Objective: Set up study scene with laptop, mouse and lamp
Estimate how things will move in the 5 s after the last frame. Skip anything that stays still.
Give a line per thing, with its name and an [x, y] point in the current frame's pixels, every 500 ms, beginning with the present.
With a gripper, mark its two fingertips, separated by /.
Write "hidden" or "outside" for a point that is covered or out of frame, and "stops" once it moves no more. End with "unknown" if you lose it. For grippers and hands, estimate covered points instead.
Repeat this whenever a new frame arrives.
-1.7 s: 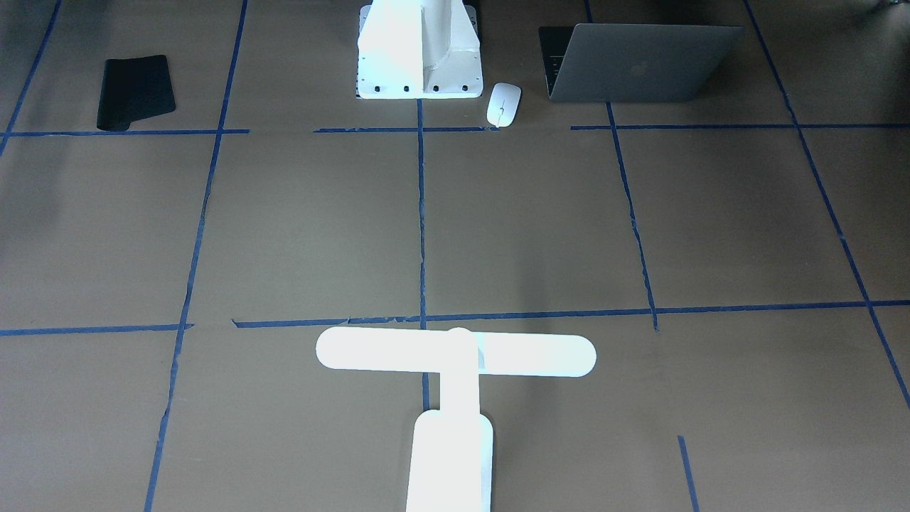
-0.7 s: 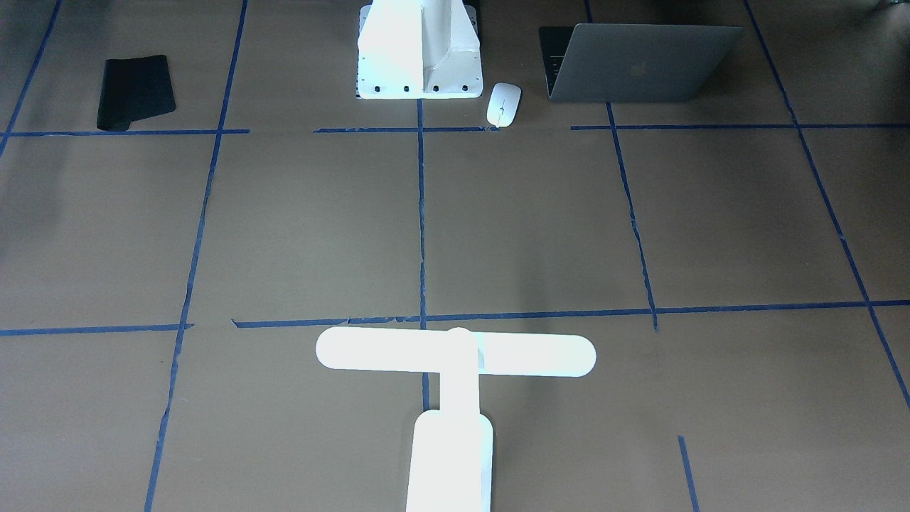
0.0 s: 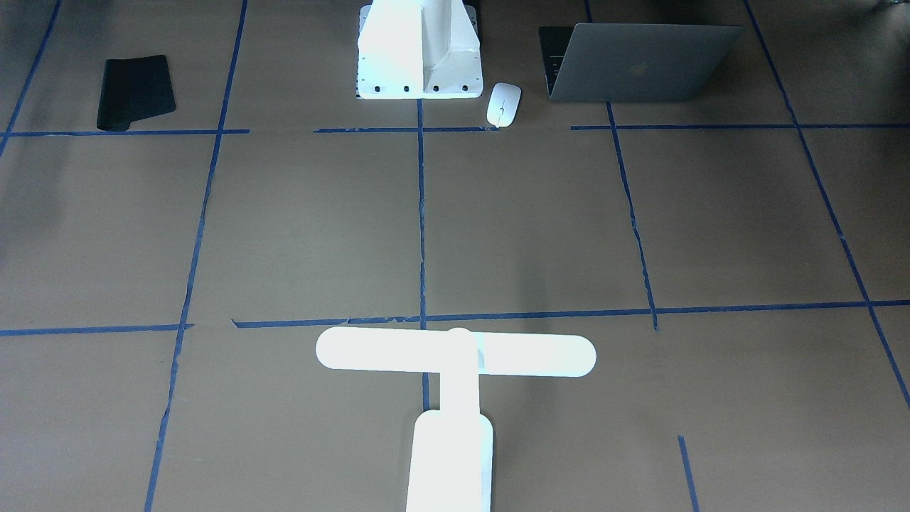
gray laptop: [634, 63] [634, 63] [634, 63] [634, 63] [634, 63] [634, 63] [634, 63] [634, 63] [634, 64] [642, 74] [650, 85]
robot's left gripper: outside [909, 193]/[853, 167] [822, 164]/[773, 126] [724, 111]/[692, 69] [674, 93]/[656, 50] [656, 61]/[645, 15] [654, 54]/[645, 8] [654, 62]/[645, 20] [646, 56]/[642, 34] [642, 46]/[641, 44] [656, 59]/[656, 57]

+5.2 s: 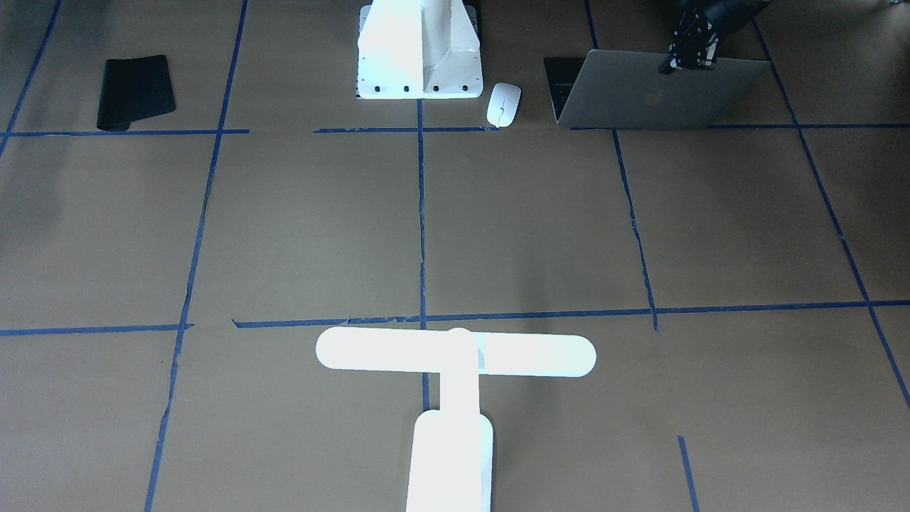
gray laptop: [653, 90] [626, 134] [595, 179] [561, 225] [527, 271] [514, 292] [512, 299] stops
robot's left gripper: [661, 71]/[661, 68] [638, 112]/[638, 110] [590, 169]/[590, 166] [539, 224]/[539, 221] [511, 278]/[510, 274] [509, 308]/[509, 305] [512, 318]/[508, 298] [538, 305]/[526, 254] [630, 252]/[607, 202] [767, 212]/[716, 175] [862, 183]/[805, 164]

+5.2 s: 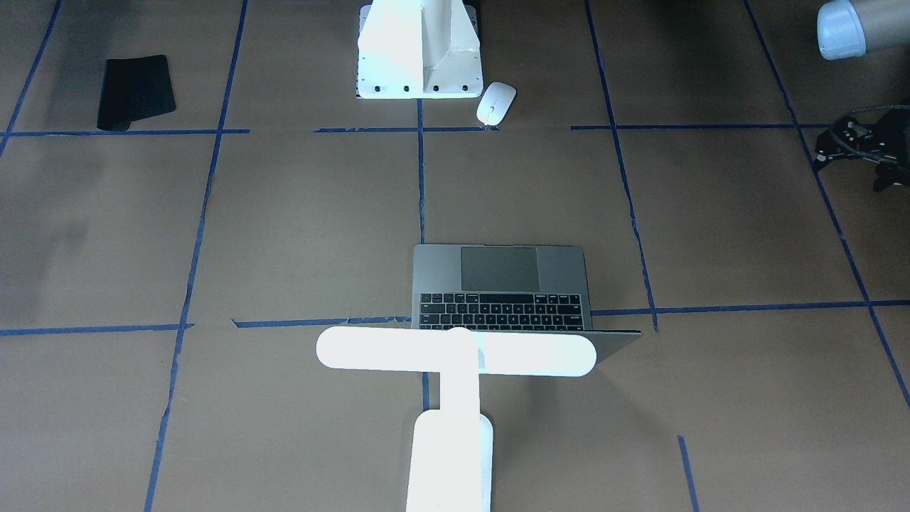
black mouse pad: [135, 91] [135, 91] [135, 91] [135, 91] [135, 91] [137, 90] [139, 90] [166, 109] [193, 129] [238, 167] [281, 216]
robot's left gripper: [873, 185]/[816, 167] [894, 199]/[842, 182] [892, 197]/[841, 180] [890, 195]/[841, 178] [891, 195]/[841, 178] [893, 194]/[843, 177] [894, 193]/[845, 176] stops
robot's right gripper: outside [37, 103]/outside [85, 110]/[40, 119] [118, 107]/[75, 116] [121, 100]/[84, 108] [124, 101]/[97, 107] [121, 106]/[103, 109] [122, 108]/[121, 108] [157, 134]/[156, 134] [205, 176]/[205, 176] [264, 228]/[264, 228]

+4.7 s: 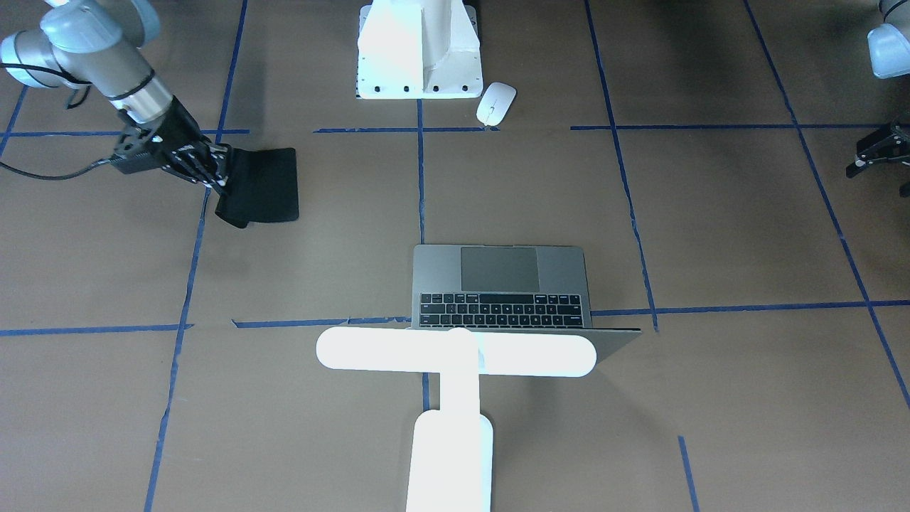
black mouse pad: [260, 186] [295, 234] [329, 282] [342, 300] stops
robot's left gripper: [898, 191]/[849, 174] [900, 191]/[851, 173] [900, 191]/[851, 173] [900, 191]/[851, 173] [900, 195]/[849, 175] [874, 180]/[820, 157] [776, 161]/[725, 135] [661, 149]/[612, 128] [568, 125]/[526, 104] [530, 119]/[491, 100] [525, 118]/[488, 99]
robot's right gripper: [228, 193]/[228, 193] [286, 260]/[285, 260] [305, 301]/[304, 301] [314, 308]/[312, 307] [314, 306]/[290, 303] [243, 274]/[186, 277] [101, 218]/[34, 232] outside outside stops

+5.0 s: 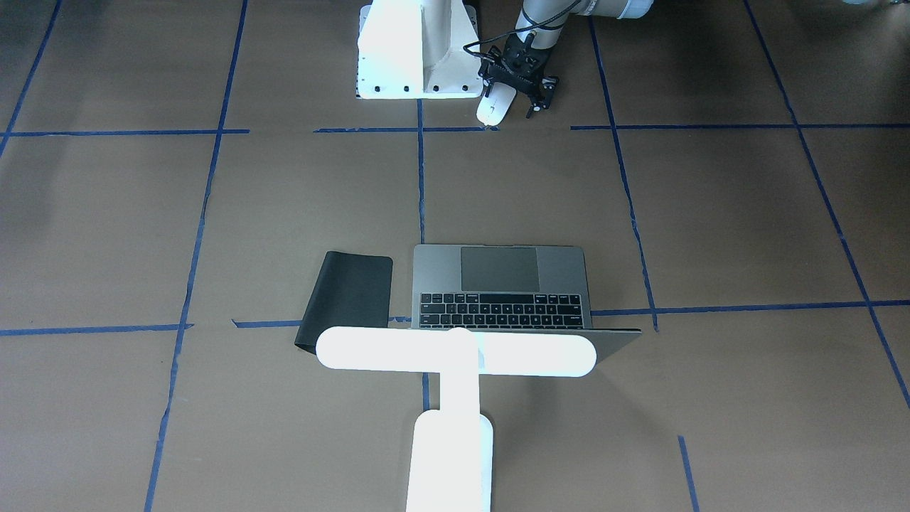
white computer mouse: [495, 104] [495, 104] [496, 106] [498, 108] [498, 111] [489, 121] [446, 164] [386, 223] [327, 282] hidden hidden
robot's left gripper: [525, 118]/[488, 99] [519, 113]/[483, 93] [516, 114]/[483, 97] [508, 115]/[489, 106] [502, 114]/[490, 109] [498, 120]/[487, 115] [466, 155]/[453, 149] [405, 221]/[390, 217] [324, 286]/[308, 285] [321, 304]/[304, 303] [373, 322]/[324, 319]

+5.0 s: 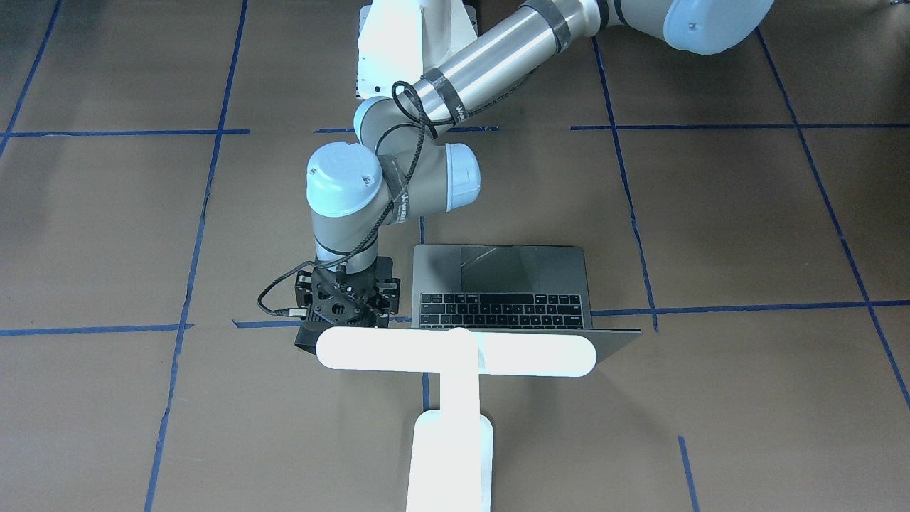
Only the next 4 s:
robot's left gripper: [375, 323]/[325, 319] [430, 300]/[376, 292] [500, 242]/[448, 229] [598, 185]/[546, 165] [769, 174]/[711, 154] outside/[868, 160] outside outside outside

